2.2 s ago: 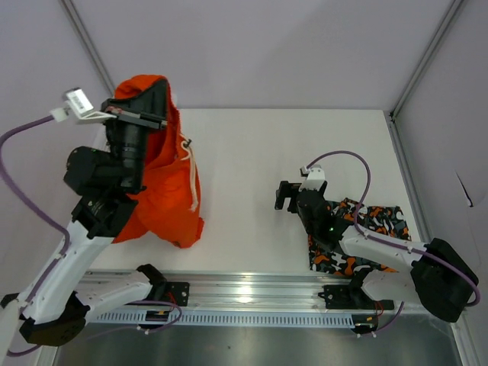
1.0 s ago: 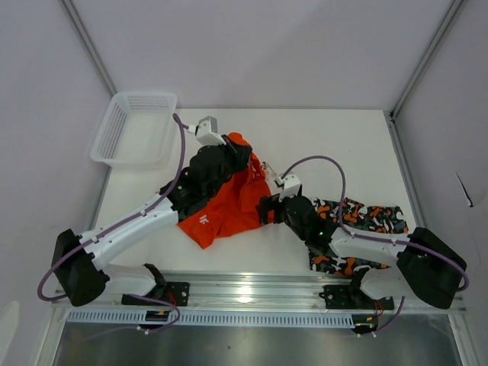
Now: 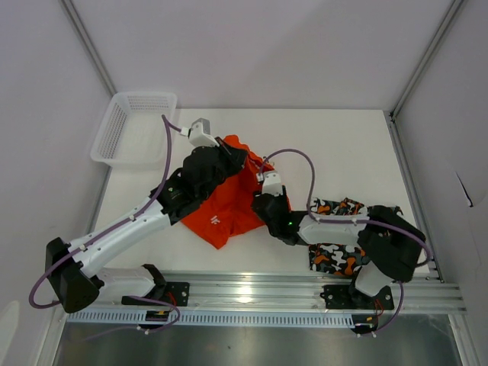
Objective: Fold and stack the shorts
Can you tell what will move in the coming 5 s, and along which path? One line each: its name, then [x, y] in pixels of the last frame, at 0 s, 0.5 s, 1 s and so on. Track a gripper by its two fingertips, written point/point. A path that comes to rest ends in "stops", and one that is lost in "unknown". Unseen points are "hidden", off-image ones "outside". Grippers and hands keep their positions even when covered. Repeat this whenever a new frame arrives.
orange shorts: [235, 194] [238, 195] [240, 198] [242, 200] [242, 204] [239, 205] [238, 206] [240, 206] [241, 207] [243, 206] [247, 205]
robot's left gripper: [246, 151]/[246, 151] [257, 156]/[257, 156] [266, 162]/[266, 162] [264, 157]/[264, 157] [265, 163]/[265, 163] [253, 166]/[264, 162] [217, 162]/[238, 155] [215, 202]/[237, 205] [211, 210]/[232, 216] [213, 209]/[233, 217] [213, 216]/[230, 223]
robot's right gripper: [263, 202]/[277, 199] [290, 190]/[304, 191] [284, 191]/[307, 192] [271, 187]/[293, 180] [257, 181]/[276, 168] [260, 171]/[260, 171] [268, 179]/[268, 179] [272, 177]/[272, 177] [285, 173]/[285, 173] [291, 172]/[291, 172] [302, 172]/[302, 172]

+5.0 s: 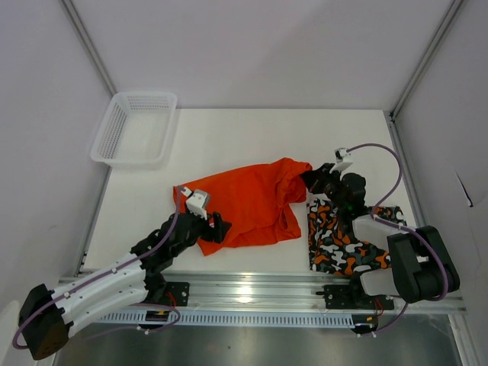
robot's left gripper: [213, 215]/[230, 223] [210, 227]/[225, 231] [201, 229]/[219, 232] [197, 226]/[216, 225] [203, 234]/[217, 231] [212, 230]/[212, 230] [192, 216]/[192, 216] [186, 219]/[186, 219] stops
robot's right gripper: [301, 172]/[301, 172] [314, 172]/[314, 172] [315, 171]/[315, 171] [314, 171]/[314, 171] [314, 171]/[314, 171] [313, 170]/[313, 170] [309, 171]/[316, 174] [320, 173]/[335, 180] [313, 181]/[324, 190] [318, 191]/[330, 201] [317, 189]/[326, 198]

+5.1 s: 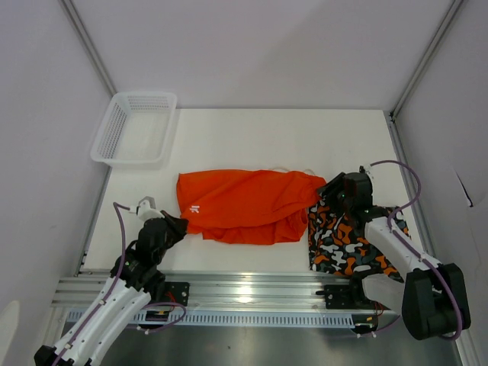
orange shorts: [249, 204] [249, 204] [252, 194] [226, 176] [209, 183] [223, 193] [218, 169] [218, 181] [228, 188] [221, 169] [220, 170]
robot's left gripper: [185, 220]/[185, 220] [185, 220]/[185, 220] [166, 177]/[166, 177] [111, 152]/[111, 152] [33, 164]/[33, 164] [99, 129]/[99, 129] [111, 124]/[111, 124] [46, 150]/[46, 150] [127, 95]/[127, 95] [101, 90]/[101, 90] [84, 147]/[84, 147]
robot's right gripper: [317, 190]/[326, 199] [323, 188]/[323, 188] [326, 152]/[326, 152] [330, 132]/[330, 132] [344, 125]/[344, 125] [322, 119]/[322, 119] [317, 127]/[317, 127] [350, 122]/[350, 122] [322, 112]/[322, 112] [320, 110]/[320, 110] [361, 116]/[361, 116]

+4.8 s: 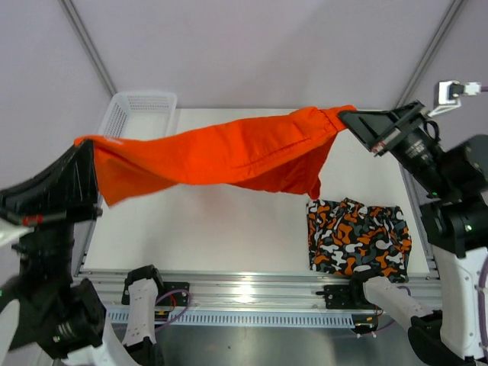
orange shorts: [213, 153] [231, 199] [243, 213] [245, 203] [249, 190] stops
robot's left gripper: [86, 131]/[86, 131] [102, 114]/[102, 114] [158, 164]/[158, 164] [157, 153]/[157, 153] [169, 135]/[174, 128] [166, 119]/[183, 107] [186, 170]/[206, 162] [185, 215]/[207, 208] [186, 230]/[208, 222] [194, 224]/[208, 217] [202, 225]/[205, 224]
robot's right gripper: [342, 112]/[342, 112] [334, 106]/[334, 106] [298, 152]/[298, 152] [299, 140]/[299, 140] [303, 120]/[305, 127] [311, 110]/[319, 123] [317, 153]/[323, 159] [318, 181]/[326, 186] [319, 186]/[335, 193] [325, 188]/[331, 192] [327, 189]/[328, 189]

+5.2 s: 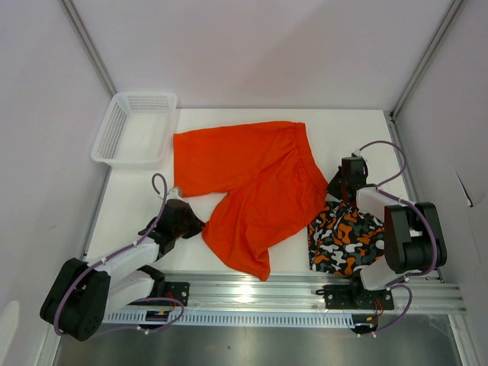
orange shorts: [250, 187] [244, 188] [242, 188] [242, 188] [243, 188] [246, 185] [248, 181] [248, 181] [249, 182] [256, 186] [273, 195]
robot's left gripper: [203, 224]/[203, 224] [175, 206]/[175, 206] [162, 213]/[181, 201] [193, 218]/[215, 213] [222, 241]/[244, 249] [237, 249]/[253, 262] [244, 257]/[252, 265] [245, 260]/[254, 271] [249, 266]/[249, 266] [267, 279]/[267, 279] [277, 266]/[277, 266]
robot's right gripper: [328, 189]/[328, 189] [330, 186]/[330, 186] [328, 184]/[328, 185] [324, 184]/[330, 188] [325, 186]/[325, 186] [330, 173]/[330, 174] [329, 172]/[329, 172] [329, 172]/[329, 172] [329, 172]/[329, 172] [340, 177]/[340, 177] [359, 179]/[359, 179]

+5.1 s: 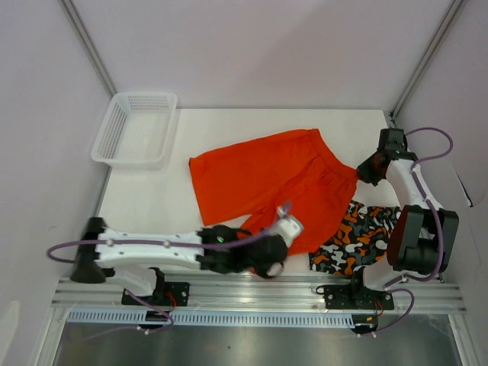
orange shorts: [275, 196] [271, 173] [265, 163] [261, 157] [259, 153] [256, 153] [255, 153] [255, 153] [252, 154] [245, 156] [246, 159]
robot's left gripper: [273, 259]/[273, 259] [228, 198]/[228, 198] [212, 158]/[212, 158] [200, 141]/[200, 141] [197, 141]/[197, 141] [177, 147]/[196, 143] [181, 145]/[202, 140] [199, 153]/[219, 151] [203, 152]/[224, 151] [208, 153]/[228, 152] [206, 161]/[226, 160]
robot's right gripper: [359, 177]/[359, 177] [352, 144]/[352, 144] [339, 120]/[339, 120] [324, 105]/[324, 105] [315, 101]/[315, 102] [303, 81]/[304, 97] [317, 96]/[324, 111] [312, 110]/[328, 117] [309, 123]/[326, 122] [296, 141]/[313, 135] [300, 141]/[301, 141]

